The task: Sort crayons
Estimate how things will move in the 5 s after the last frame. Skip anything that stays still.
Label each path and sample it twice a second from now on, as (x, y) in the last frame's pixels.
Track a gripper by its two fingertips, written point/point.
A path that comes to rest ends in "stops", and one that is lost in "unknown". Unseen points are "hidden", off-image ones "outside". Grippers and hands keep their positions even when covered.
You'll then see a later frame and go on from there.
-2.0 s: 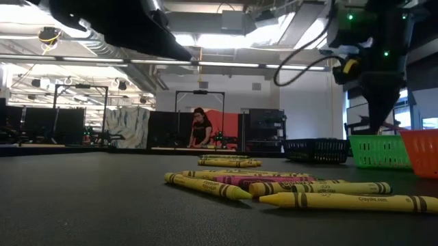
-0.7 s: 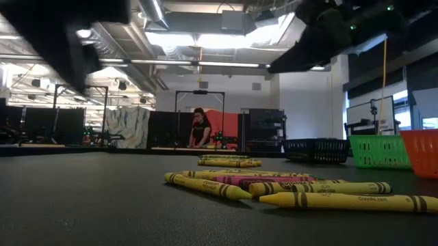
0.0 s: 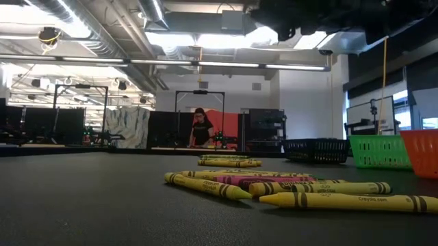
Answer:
pink crayon: hidden hidden hidden hidden hidden hidden (2, 146) (86, 66) (190, 27) (224, 12) hidden
left gripper: outside outside outside outside outside outside outside (92, 62)/(96, 59) (192, 25)/(197, 18) outside outside
right gripper: (249, 14)/(282, 40) (250, 15)/(282, 42) (250, 17)/(283, 43) (250, 18)/(283, 44) (250, 18)/(283, 44) (250, 18)/(283, 44) (251, 24)/(283, 48) (249, 35)/(285, 57) (255, 26)/(291, 50) (229, 18)/(270, 49) (221, 7)/(260, 48)

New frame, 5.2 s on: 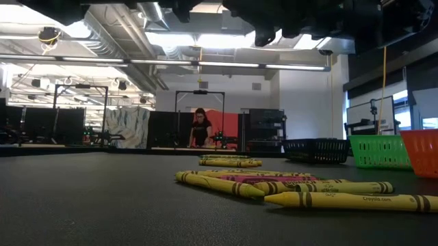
pink crayon: hidden (250, 4) (319, 61) (379, 111) (401, 131) hidden hidden hidden hidden hidden hidden
left gripper: outside outside outside (219, 13)/(224, 3) (220, 14)/(224, 3) (220, 14)/(224, 3) (215, 34)/(222, 22) (106, 82)/(127, 55) outside outside outside
right gripper: (223, 3)/(259, 46) (246, 24)/(253, 20) (321, 75)/(325, 72) (384, 119)/(387, 117) (401, 139)/(404, 136) (402, 146)/(397, 143) (368, 119)/(370, 115) (296, 78)/(298, 74) (263, 48)/(266, 44) (257, 25)/(260, 22) (256, 25)/(259, 20)

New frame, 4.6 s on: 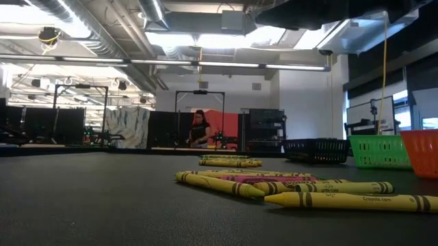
yellow crayon: hidden hidden hidden hidden hidden (7, 54) hidden hidden hidden (233, 4) (235, 10)
right gripper: (255, 20)/(259, 17) (256, 25)/(259, 20) (256, 25)/(259, 20) (256, 24)/(259, 20) (256, 24)/(261, 20) (256, 23)/(262, 19) (248, 18)/(264, 23) (236, 10)/(267, 30) (223, 2)/(269, 37) (224, 0)/(263, 29) (220, 3)/(233, 10)

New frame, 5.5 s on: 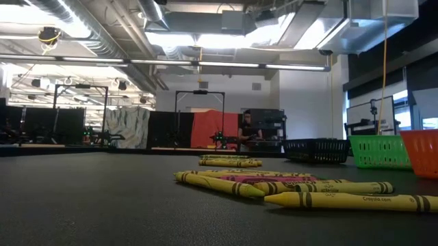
left gripper: outside outside outside outside outside (175, 33)/(187, 22) (79, 90)/(104, 88) outside outside outside outside
right gripper: outside outside outside outside outside outside (342, 59)/(345, 54) (304, 45)/(305, 40) (296, 43)/(296, 39) (294, 46)/(294, 41) (288, 51)/(288, 47)

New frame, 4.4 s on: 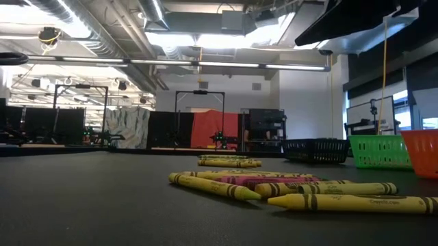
yellow-green crayon: hidden hidden (116, 44) (153, 38) (213, 27) (237, 25) (254, 38) (279, 60) hidden hidden hidden
left gripper: outside outside (116, 51)/(123, 43) (154, 41)/(160, 33) (218, 24)/(222, 16) (242, 19)/(247, 11) (222, 38)/(228, 29) (214, 49)/(218, 40) stops
right gripper: (296, 44)/(296, 40) (290, 50)/(290, 46) (284, 56)/(284, 51) (268, 41)/(275, 43) (245, 12)/(264, 26) (238, 2)/(250, 10) (244, 20)/(248, 18) (268, 52)/(271, 49) (287, 87)/(291, 84) (298, 120)/(303, 118) (310, 154)/(314, 152)

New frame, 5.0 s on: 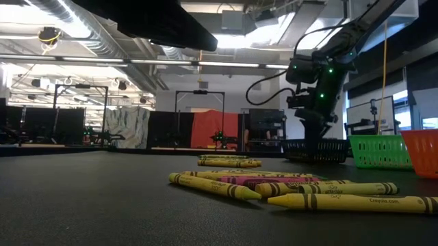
left gripper: (214, 51)/(218, 42) (199, 57)/(205, 48) outside outside outside outside outside outside outside outside outside
right gripper: (310, 154)/(314, 152) (286, 99)/(289, 96) (269, 55)/(289, 62) (259, 18)/(305, 43) (259, 18)/(305, 43) (259, 18)/(305, 44) (259, 17)/(304, 44) (257, 15)/(297, 43) (255, 12)/(290, 43) (249, 9)/(282, 40) (241, 5)/(274, 35)

